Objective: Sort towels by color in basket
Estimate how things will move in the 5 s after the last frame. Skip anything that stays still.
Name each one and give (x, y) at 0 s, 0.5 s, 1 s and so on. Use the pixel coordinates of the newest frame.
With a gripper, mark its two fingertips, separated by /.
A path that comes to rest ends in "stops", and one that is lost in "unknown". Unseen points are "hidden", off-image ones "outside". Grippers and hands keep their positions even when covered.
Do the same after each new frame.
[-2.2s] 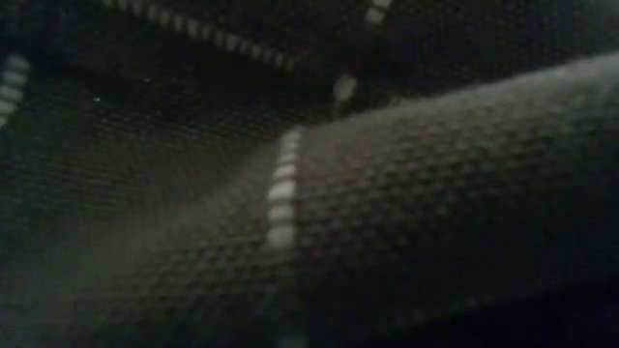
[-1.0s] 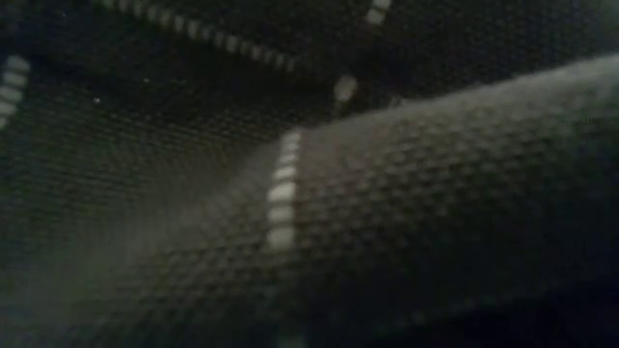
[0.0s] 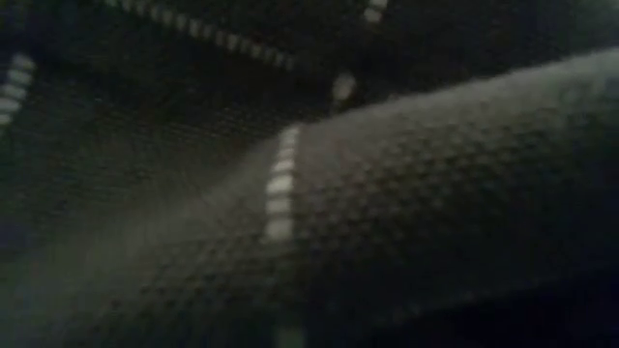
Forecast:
dark checked towel: (309, 166) (309, 151) (288, 48) (264, 38) (257, 74) (270, 95) (272, 101) (269, 102) (273, 110) (275, 114) (274, 108)
left gripper: outside outside outside outside (218, 57)/(210, 62) (233, 105)/(225, 111) (239, 114)/(230, 120) (241, 109)/(232, 115) (229, 75)/(225, 69) (218, 70)/(216, 59) (220, 127)/(213, 132)
right gripper: outside outside outside outside (291, 54)/(298, 60) (304, 97)/(312, 103) (309, 71)/(316, 83) (310, 21)/(318, 41) (302, 77)/(310, 90) (297, 96)/(304, 105) (302, 14)/(307, 34)

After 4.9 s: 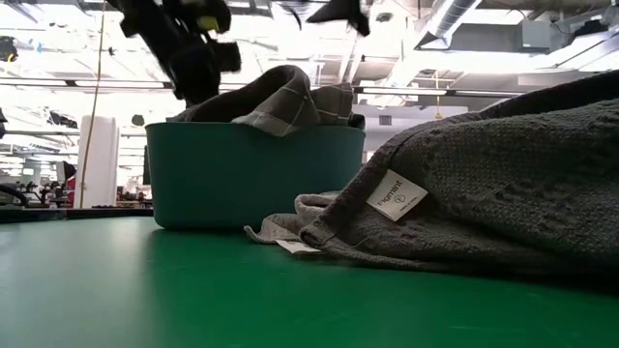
dark checked towel: (273, 108) (277, 107) (281, 114) (280, 111) (280, 110) (282, 114) (284, 118) (287, 115) (288, 113) hidden hidden
left gripper: (218, 130)/(211, 135) (227, 118)/(219, 124) (199, 51)/(198, 38) (223, 110)/(217, 111) (232, 128)/(224, 133) (213, 88)/(209, 84) (190, 39)/(191, 23) (194, 57)/(194, 41) (196, 67)/(195, 51) (192, 65)/(192, 49) (189, 62)/(189, 47)
right gripper: (303, 0)/(306, 21) (301, 52)/(310, 70) (294, 117)/(302, 124) (318, 26)/(325, 27) (319, 0)/(324, 9) (298, 57)/(304, 65) (274, 128)/(282, 132) (296, 84)/(302, 96) (308, 71)/(312, 86) (303, 103)/(309, 114) (298, 135)/(306, 142)

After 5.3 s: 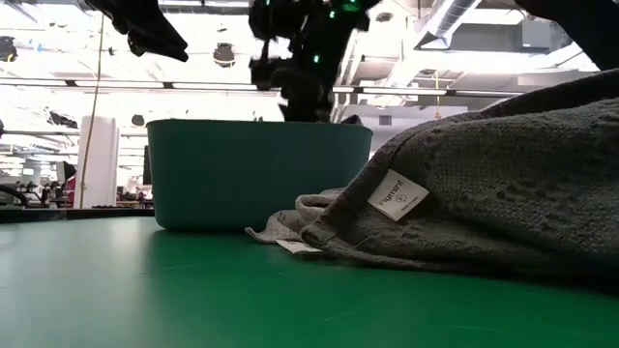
dark gray textured towel: (498, 186) (498, 186) (498, 186) (498, 186) (498, 186) (498, 189) (496, 208) (494, 226) (447, 143) (380, 104) (323, 93)
white towel: hidden hidden hidden hidden hidden hidden hidden (484, 213) (476, 214) (468, 214) (462, 213)
left gripper: (187, 61)/(188, 45) (198, 99)/(201, 87) (209, 136)/(214, 128) (217, 163)/(223, 157) (211, 137)/(216, 133) (203, 91)/(205, 85) (191, 82)/(192, 70) (179, 72)/(180, 54) (180, 30)/(178, 21) (180, 10)/(178, 7) (185, 0)/(184, 0)
right gripper: (295, 155)/(305, 159) (299, 101)/(310, 115) (303, 48)/(315, 71) (306, 6)/(319, 36) outside outside outside (590, 249)/(607, 251) outside outside outside

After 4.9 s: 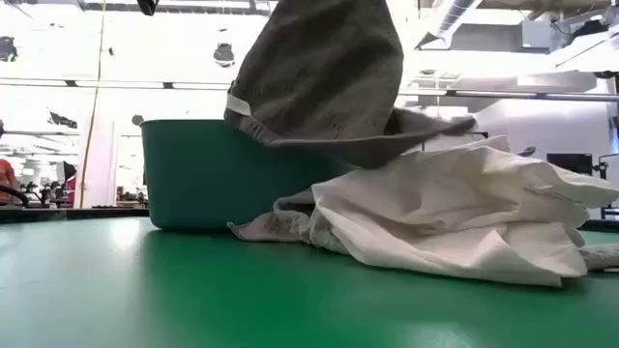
dark checked towel: hidden (289, 108) (285, 118) (285, 118) (285, 118) (285, 118) (285, 118) (285, 118) (283, 118) (279, 119) (276, 120)
dark gray textured towel: (324, 87) (319, 118) (314, 133) (314, 135) (314, 136) (313, 136) (309, 133) (299, 119) (295, 112) (295, 109) (295, 106)
left gripper: (179, 0)/(179, 0) (208, 0)/(206, 0) (216, 56)/(217, 37) (227, 123)/(232, 112) (229, 153)/(235, 147) (223, 117)/(227, 106) (212, 59)/(211, 41) (188, 36)/(185, 13) (185, 26)/(180, 5) (196, 24)/(190, 10) (204, 23)/(199, 15)
right gripper: outside (250, 0)/(257, 0) (261, 116)/(282, 133) (275, 82)/(290, 100) (359, 52)/(367, 69) (413, 88)/(423, 99) (404, 127)/(418, 133) (343, 60)/(354, 71) (308, 53)/(319, 65) (290, 85)/(303, 96) (273, 107)/(292, 120)

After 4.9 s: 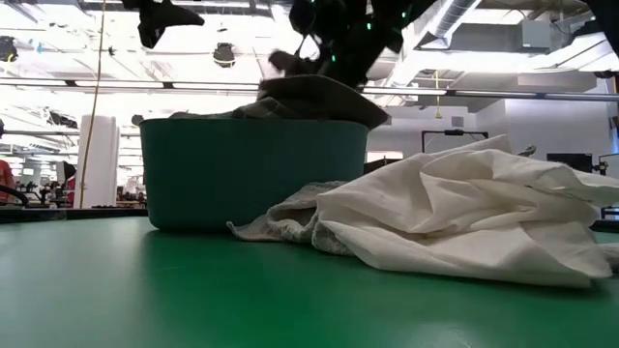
dark checked towel: (276, 120) (276, 118) (276, 117) (276, 118) (275, 120) (274, 118) (272, 116) (271, 114) (271, 115) (250, 135) (250, 138)
dark gray textured towel: (295, 106) (297, 103) (298, 101) (299, 102) (302, 107) (300, 103) (299, 98) (299, 96) (304, 100) (286, 118) (285, 124)
white towel: (469, 217) (469, 217) (469, 217) (469, 217) (469, 217) (469, 217) (469, 217) (469, 217) (469, 217) (458, 215) (446, 213)
left gripper: (204, 23)/(198, 15) (206, 23)/(200, 15) (207, 23)/(201, 15) (203, 30)/(200, 6) (202, 36)/(201, 14) (207, 79)/(208, 62) (211, 121)/(216, 111) (213, 147)/(219, 140) (204, 110)/(206, 94) (187, 88)/(188, 69) (179, 73)/(179, 52)
right gripper: (276, 111)/(290, 121) (265, 88)/(298, 115) (260, 39)/(292, 85) (227, 15)/(231, 42) (213, 69)/(246, 125) (238, 49)/(267, 100) (263, 30)/(289, 75) (281, 11)/(301, 52) (271, 0)/(278, 34) (212, 71)/(258, 118) (194, 82)/(244, 133)

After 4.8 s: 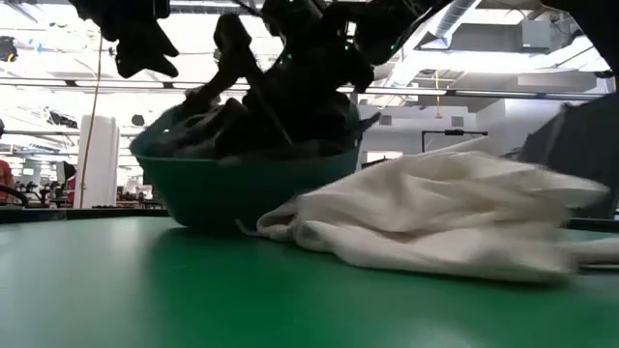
dark checked towel: (237, 147) (271, 124) (271, 124) (271, 124) (271, 124) (256, 106) stops
dark gray textured towel: (276, 129) (300, 117) (298, 118) (298, 114) (296, 116) (293, 97) stops
white towel: (452, 214) (438, 213) (438, 213) (438, 213) (438, 213) (517, 218) (517, 218) (520, 223) (524, 232) (513, 233) (295, 5)
light gray waffle towel: (404, 225) (397, 224) (397, 224) (397, 224) (397, 224) (430, 227) (430, 227) (430, 227) (430, 227) (426, 228) (426, 229)
left gripper: (177, 75)/(178, 54) (182, 69)/(181, 48) (198, 62)/(197, 43) (198, 62)/(198, 43) (205, 54)/(205, 34) (199, 61)/(201, 41) (191, 60)/(192, 39) (182, 52)/(180, 28) (176, 42)/(171, 15) (175, 43)/(170, 16) (184, 0)/(179, 0)
right gripper: (176, 114)/(247, 169) (221, 34)/(240, 78) (247, 121)/(290, 150) (254, 74)/(300, 118) (253, 130)/(295, 155) (256, 77)/(295, 111) (357, 59)/(379, 89) (465, 108)/(478, 126) (531, 205)/(545, 207) (511, 217)/(522, 217) outside

